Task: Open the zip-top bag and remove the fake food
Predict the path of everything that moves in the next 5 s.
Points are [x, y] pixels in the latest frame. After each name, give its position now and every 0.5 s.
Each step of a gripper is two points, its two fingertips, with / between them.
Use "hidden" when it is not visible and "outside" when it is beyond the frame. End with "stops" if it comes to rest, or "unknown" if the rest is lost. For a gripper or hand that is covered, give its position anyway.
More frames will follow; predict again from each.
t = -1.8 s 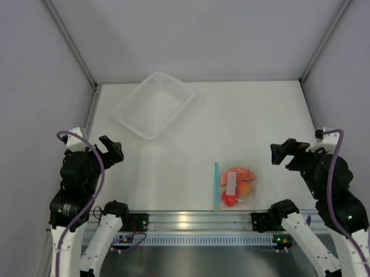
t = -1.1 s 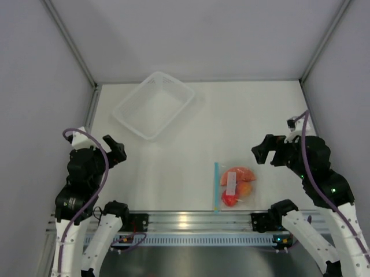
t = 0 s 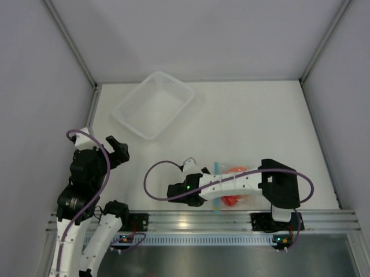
clear zip-top bag with blue seal: [236, 186] [236, 186] [237, 186] [231, 183] [220, 182] [217, 182] [215, 186] [216, 184] [217, 180] [219, 174] [221, 169]
fake watermelon slice: [238, 175] [239, 176] [238, 175] [231, 172] [214, 175] [206, 181] [201, 185] [202, 180] [203, 177] [202, 173] [203, 168]
fake red tomato: [230, 197] [234, 197] [236, 196] hidden hidden [226, 193] [226, 194] [227, 193] [230, 187] [230, 178] [233, 172]
fake orange peach: [244, 189] hidden hidden hidden hidden [214, 191] [211, 194] [212, 190] [214, 185] [214, 180] [217, 174]
robot's left gripper: [105, 153]/[126, 145] [101, 155]/[121, 146] [100, 155]/[121, 146] [104, 154]/[124, 146] [148, 137]/[161, 141] [192, 149]/[197, 167] [208, 153]/[207, 175] [214, 160]/[213, 170] [214, 167]/[214, 167] [212, 161]/[212, 162] [211, 153]/[211, 153]
robot's right gripper: [207, 190]/[216, 184] [215, 193]/[222, 188] [221, 191]/[222, 190] [218, 184]/[218, 184] [218, 180]/[218, 180] [221, 178]/[221, 178] [221, 178]/[221, 177] [222, 176]/[222, 175] [223, 171]/[223, 171] [232, 166]/[245, 151] [248, 176]/[259, 156]

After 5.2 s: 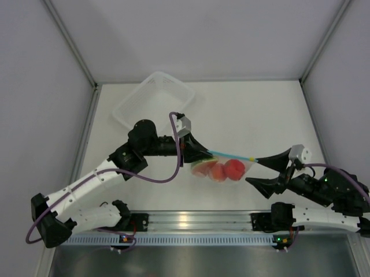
clear zip-top bag with blue seal: [222, 167] [221, 174] [221, 177] [221, 177] [224, 178] [228, 182] [227, 185] [220, 186] [223, 187] [230, 185] [233, 187]
fake watermelon slice: [203, 167] [203, 173] [203, 175] [204, 176] [209, 179] [218, 185] [218, 189] [211, 188] [214, 191] [221, 189] [223, 190]
fake red tomato: [234, 170] [234, 178] [235, 181] [236, 181] [236, 181] [236, 187] [236, 190] [235, 187] [240, 184] [246, 185] [245, 190]
fake orange peach: [218, 172] [218, 180] [219, 182] [220, 183] [226, 183] [230, 189] [231, 192] [228, 191] [234, 191] [241, 190] [241, 193]
robot's left gripper: [212, 155]/[212, 155] [210, 161]/[210, 161] [210, 162]/[210, 162] [211, 160]/[211, 160] [211, 149]/[210, 171] [229, 161]/[224, 184] [232, 163]/[229, 177] [232, 172]/[231, 175] [231, 172]/[231, 173] [223, 172]/[223, 173] [224, 177]/[224, 178]
robot's right gripper: [246, 177]/[255, 159] [244, 178]/[248, 165] [246, 177]/[247, 172] [246, 173]/[246, 173] [237, 170]/[237, 169] [231, 172]/[231, 172] [231, 176]/[231, 175] [231, 177]/[231, 177] [236, 173]/[236, 172] [240, 170]/[241, 170] [235, 179]/[235, 178]

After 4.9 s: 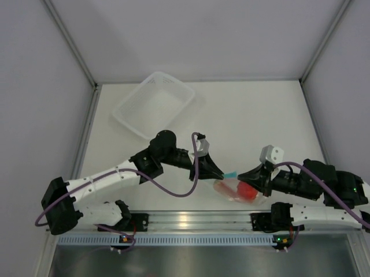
clear zip-top bag with blue seal: [235, 187] [227, 189] [224, 189] [227, 180] [237, 178] [236, 180] [228, 188] [226, 192] stops
fake watermelon slice: [225, 190] [214, 190] [213, 192] [214, 181] [225, 179] [223, 180] [216, 188] [214, 192] stops
fake red tomato: [247, 190] [235, 191] [236, 189] [240, 181] [255, 179] [253, 183] [245, 191] [243, 194] stops
fake orange peach: [244, 193] [231, 196] [231, 194] [232, 184] [244, 183] [241, 186] [234, 193] [233, 196] stops
robot's left gripper: [223, 175]/[223, 176] [223, 175]/[222, 176] [223, 176]/[222, 177] [215, 168]/[215, 169] [204, 164]/[204, 166] [203, 159]/[206, 176] [214, 148]/[215, 164] [218, 164]/[216, 178] [217, 164]/[215, 177] [217, 164]/[216, 176] [216, 168]/[215, 179]
robot's right gripper: [237, 176]/[237, 175] [231, 179]/[232, 175] [231, 177]/[231, 175] [237, 168]/[237, 168] [255, 160]/[255, 160] [250, 166]/[250, 166] [235, 178]/[236, 177] [234, 180]/[234, 180] stops

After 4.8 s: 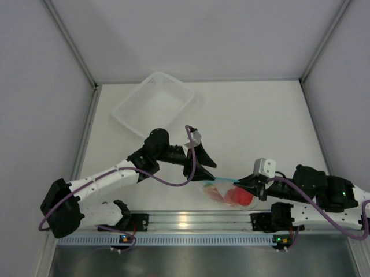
clear zip-top bag with blue seal: [227, 193] [227, 191] [226, 190] [222, 181] [209, 161] [196, 155] [190, 154] [192, 157] [193, 159] [193, 162] [195, 166]
fake watermelon slice: [214, 194] [216, 195] [216, 195] [210, 185] [197, 167] [191, 166] [189, 166] [192, 167] [194, 169] [195, 172] [194, 177]
fake red tomato: [243, 196] [244, 193] [244, 192] [239, 184] [222, 158] [201, 149] [192, 145] [192, 148] [193, 151] [194, 155] [197, 160]
fake orange peach: [232, 197] [234, 196] [234, 195] [225, 184] [208, 160] [194, 157] [187, 157] [186, 160] [186, 163] [188, 165] [188, 166]
robot's left gripper: [216, 166]/[215, 178] [217, 170]/[216, 181] [219, 179]/[218, 186] [220, 171]/[220, 171] [202, 145]/[202, 145] [184, 143]/[184, 143] [182, 146]/[182, 146] [176, 149]/[176, 149] [176, 152]/[176, 152] [185, 154]/[185, 154] [192, 158]/[192, 158]
robot's right gripper: [233, 182]/[233, 182] [233, 182]/[233, 181] [233, 179]/[233, 179] [232, 177]/[235, 170] [232, 162]/[250, 148] [213, 158]/[229, 154] [196, 156]/[207, 154] [205, 154]/[205, 154] [212, 157]/[213, 157] [209, 160]/[214, 156] [199, 170]/[203, 163]

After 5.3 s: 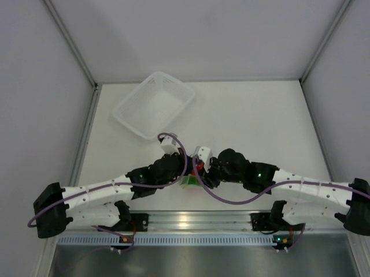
clear zip-top bag with blue seal: [195, 170] [194, 169] [197, 171] [198, 172] [198, 171] [199, 170] [198, 171] [197, 171] [194, 173] [196, 175] [202, 174]
fake red tomato: [198, 165] [202, 163] hidden [211, 164] [211, 161] [211, 158] [210, 159] [209, 160] [205, 161] [207, 165] [214, 166]
robot's left gripper: [196, 160]/[196, 160] [195, 157]/[195, 157] [199, 158]/[199, 158] [196, 160]/[196, 160] [195, 161]/[195, 161] [196, 160]/[196, 160] [197, 163]/[197, 163] [195, 163]/[195, 163] [186, 166]/[186, 166] [193, 166]/[193, 166] [196, 165]/[196, 165]
robot's right gripper: [196, 179]/[199, 172] [193, 185]/[197, 175] [187, 181]/[192, 171] [183, 187]/[190, 174] [183, 185]/[190, 174] [190, 177]/[198, 168] [189, 186]/[197, 173] [190, 179]/[197, 171] [184, 184]/[192, 174] [187, 185]/[193, 177] [191, 183]/[199, 176]

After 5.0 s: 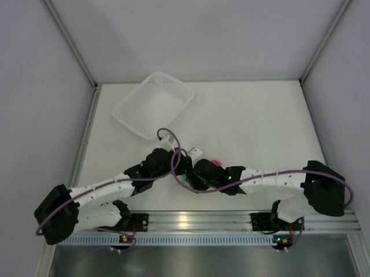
clear zip-top bag with blue seal: [202, 174] [203, 174] [205, 174] [206, 175] [207, 176] [207, 176] [205, 176] [200, 175] [196, 173] [195, 173] [193, 173]
fake watermelon slice: [194, 180] hidden [201, 179] [203, 179] [206, 178] [208, 177] [208, 174] [207, 164] [204, 148] [193, 122] [177, 103]
fake red tomato: [214, 166] [218, 165] [218, 165] hidden hidden hidden hidden hidden [201, 161] stops
fake orange peach: hidden hidden hidden hidden hidden hidden [200, 174] [196, 172] [192, 170] [190, 170] [188, 171]
robot's left gripper: [196, 165]/[196, 165] [197, 167]/[197, 167] [193, 166]/[193, 166] [200, 169]/[200, 169] [200, 170]/[200, 170] [198, 170]/[198, 170] [194, 170]/[194, 170] [188, 167]/[188, 167] [183, 170]/[183, 170] [182, 171]/[182, 171] [180, 171]/[180, 171]
robot's right gripper: [191, 183]/[199, 176] [193, 179]/[201, 174] [196, 181]/[203, 175] [198, 180]/[206, 174] [200, 180]/[207, 174] [202, 178]/[209, 172] [201, 173]/[209, 167] [202, 170]/[210, 164] [200, 146]/[208, 140] [189, 119]/[198, 114] [167, 104]/[175, 99]

